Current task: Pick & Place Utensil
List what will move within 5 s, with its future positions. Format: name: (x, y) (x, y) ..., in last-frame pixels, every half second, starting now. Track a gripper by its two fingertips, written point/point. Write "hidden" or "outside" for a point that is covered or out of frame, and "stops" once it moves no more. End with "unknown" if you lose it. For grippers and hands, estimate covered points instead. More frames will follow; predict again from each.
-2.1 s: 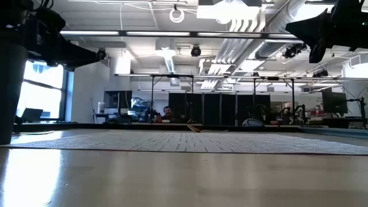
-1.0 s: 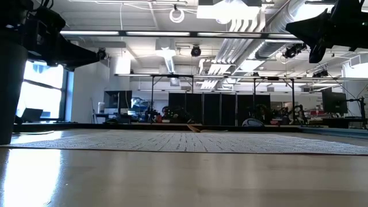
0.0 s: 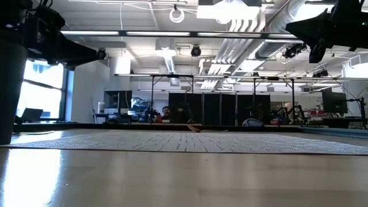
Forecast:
robot's left gripper: (100, 57)/(97, 54) (101, 48)/(98, 43) (94, 48)/(88, 44) (89, 36)/(82, 29) (77, 33)/(69, 22) (43, 38)/(35, 28) (15, 53)/(3, 43) (10, 55)/outside (19, 60)/outside (14, 63)/outside (16, 53)/outside

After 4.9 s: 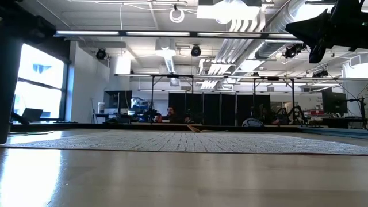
black cup: (5, 91) (5, 90) (4, 86) (3, 80) (2, 76) (1, 67) (1, 63) (11, 63) (36, 62) (57, 77) (79, 92)
robot's left gripper: (7, 50)/outside (24, 66)/outside (29, 66)/outside (13, 55)/(3, 51) (6, 54)/(1, 52) (3, 53)/outside (9, 55)/outside (0, 49)/outside (63, 39)/(63, 39) (97, 68)/(96, 68) (103, 67)/(97, 62)

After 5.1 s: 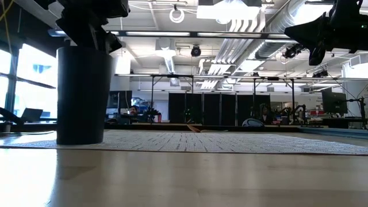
black cup: (83, 95) (83, 95) (83, 95) (83, 95) (83, 95) (83, 95) (97, 87) (114, 77) (132, 67) (182, 74) (240, 86)
robot's left gripper: (106, 67)/(97, 61) (85, 40)/(69, 26) (78, 76)/(59, 65) (78, 77)/(48, 63) (69, 101)/(31, 92) (75, 113)/(40, 110) (91, 114)/(62, 111) (108, 106)/(87, 104) (143, 82)/(134, 74) (203, 77)/(209, 70) (244, 91)/(257, 88)

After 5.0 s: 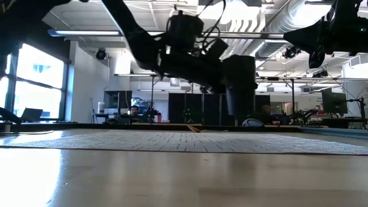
black cup: (240, 86) (261, 106) (255, 111) (259, 111) (262, 111) (267, 110) stops
grey woven placemat: (185, 141) (185, 141) (186, 142) (190, 142) stops
robot's left gripper: (244, 91)/(257, 88) (260, 109)/(276, 109) (257, 114)/(272, 112) (255, 118)/(274, 116) (261, 122)/(281, 121) (258, 126)/(276, 127) (255, 129)/(274, 130) (253, 123)/(272, 125) (233, 123)/(251, 123) (235, 127)/(254, 132) (232, 135)/(252, 140)

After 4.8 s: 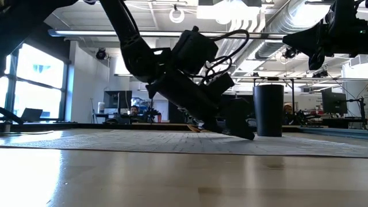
black cup: (269, 110) (261, 111) stops
robot's left gripper: (232, 135)/(252, 140) (227, 133)/(247, 138) (232, 131)/(252, 133) (202, 93)/(219, 91) (173, 103)/(187, 102) (170, 109)/(183, 110) (171, 107)/(184, 108) stops
robot's right gripper: (284, 40)/(283, 40) (283, 41)/(283, 41) (283, 41)/(283, 42) (283, 42)/(283, 42) (283, 42)/(283, 43) (288, 23)/(288, 24) (278, 45)/(277, 46) (306, 60)/(306, 61) outside outside outside

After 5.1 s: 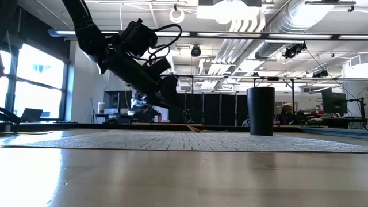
pink straw: hidden hidden hidden hidden (303, 72) (281, 64) (258, 56) (249, 58) (258, 77) (254, 86) (254, 86)
robot's right gripper: outside outside outside (342, 117)/(342, 117) outside outside (237, 7)/(237, 7) (246, 18)/(246, 18) (249, 40)/(250, 41) (250, 21)/(255, 25) (258, 2)/(258, 12)

